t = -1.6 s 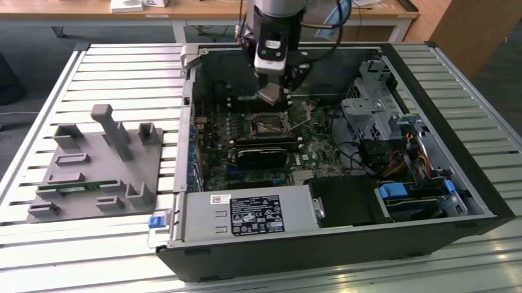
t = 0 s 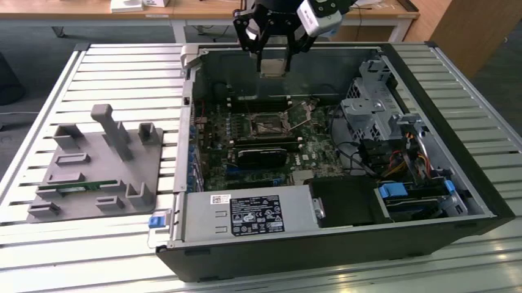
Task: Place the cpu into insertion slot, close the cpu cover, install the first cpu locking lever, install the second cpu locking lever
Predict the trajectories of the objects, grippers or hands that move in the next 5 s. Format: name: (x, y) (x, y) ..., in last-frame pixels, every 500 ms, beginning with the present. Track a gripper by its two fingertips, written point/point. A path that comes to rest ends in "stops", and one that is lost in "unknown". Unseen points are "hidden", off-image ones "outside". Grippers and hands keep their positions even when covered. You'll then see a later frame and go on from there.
square silver CPU: (272, 68) (272, 69) (272, 70) (272, 71) (272, 72) (273, 73) (273, 74) (273, 76) (273, 77) (273, 80) (272, 82)
gripper: (283, 74)/(259, 74) (283, 74)/(259, 74) (283, 74)/(259, 74) (283, 76)/(259, 76) (284, 78)/(260, 77) (284, 79)/(260, 77) (285, 81)/(261, 77) (285, 83)/(262, 78) (285, 85)/(263, 79) (286, 87)/(264, 80) (285, 90)/(264, 82)

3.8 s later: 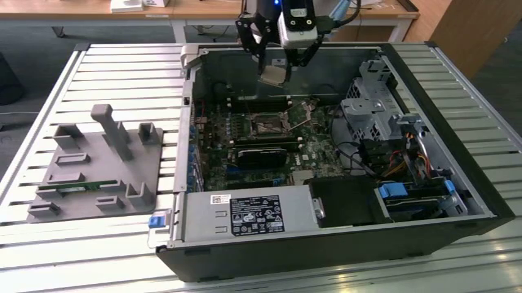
square silver CPU: (273, 77) (273, 79) (272, 81) (272, 84) (272, 86) (271, 88) (271, 91) (271, 93) (271, 95) stops
gripper: (285, 84)/(263, 78) (286, 86)/(264, 79) (286, 89)/(264, 81) (285, 92)/(264, 84) (284, 95)/(264, 86) (284, 99)/(265, 89) (284, 102)/(266, 91) (283, 104)/(267, 93) (282, 106)/(267, 94) (280, 108)/(266, 95) (279, 110)/(266, 96)

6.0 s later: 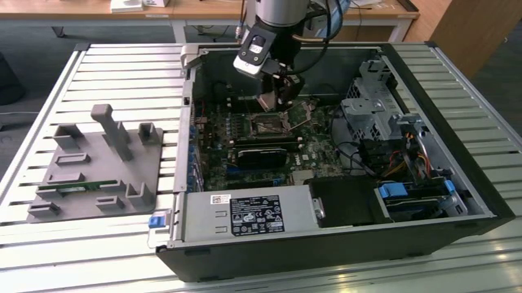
square silver CPU: (268, 101) (267, 102) (267, 104) (267, 105) (267, 106) (266, 109) (266, 110) (266, 110) (266, 112) stops
gripper: (278, 114)/(267, 100) (278, 116)/(268, 102) (277, 118)/(268, 103) (277, 119)/(268, 105) (276, 121)/(269, 107) (275, 124)/(270, 109) (274, 126)/(270, 111) stops

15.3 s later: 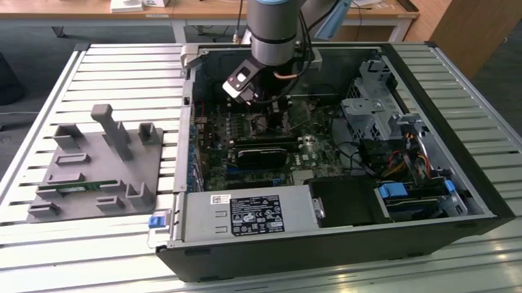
gripper: (270, 136)/(267, 120) (270, 133)/(267, 121) (269, 130)/(268, 124) (269, 127)/(269, 126) (269, 126)/(269, 126) (269, 126)/(269, 126) (269, 125)/(269, 125) (269, 123)/(269, 123) (269, 121)/(269, 121) (270, 117)/(270, 117) (270, 114)/(270, 114)

